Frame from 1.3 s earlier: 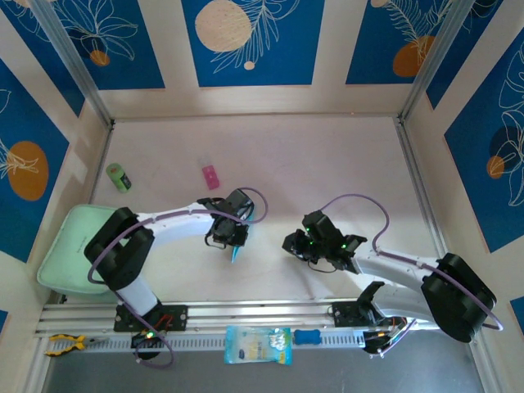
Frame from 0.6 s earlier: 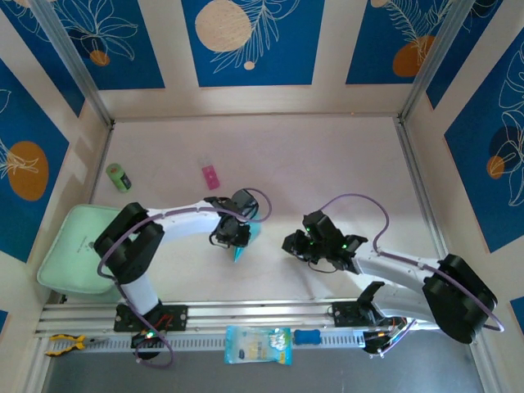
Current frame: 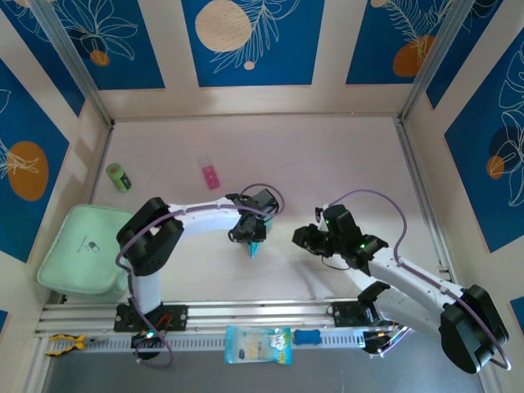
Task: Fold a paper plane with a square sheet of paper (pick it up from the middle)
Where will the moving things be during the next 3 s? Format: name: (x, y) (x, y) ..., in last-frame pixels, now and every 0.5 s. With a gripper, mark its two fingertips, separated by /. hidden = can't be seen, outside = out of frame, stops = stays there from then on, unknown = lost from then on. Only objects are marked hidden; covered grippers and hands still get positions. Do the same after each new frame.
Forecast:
robot's left gripper: (248, 238)/(256, 238) (249, 239)/(260, 238) (248, 239)/(259, 238) (248, 232)/(261, 231) (199, 204)/(229, 201) (156, 187)/(186, 190) (152, 186)/(180, 187)
robot's right gripper: (294, 237)/(297, 239) (294, 241)/(298, 243) (296, 241)/(300, 243) (300, 242)/(304, 244) (323, 204)/(343, 209) (334, 196)/(354, 196) (330, 189)/(356, 188)

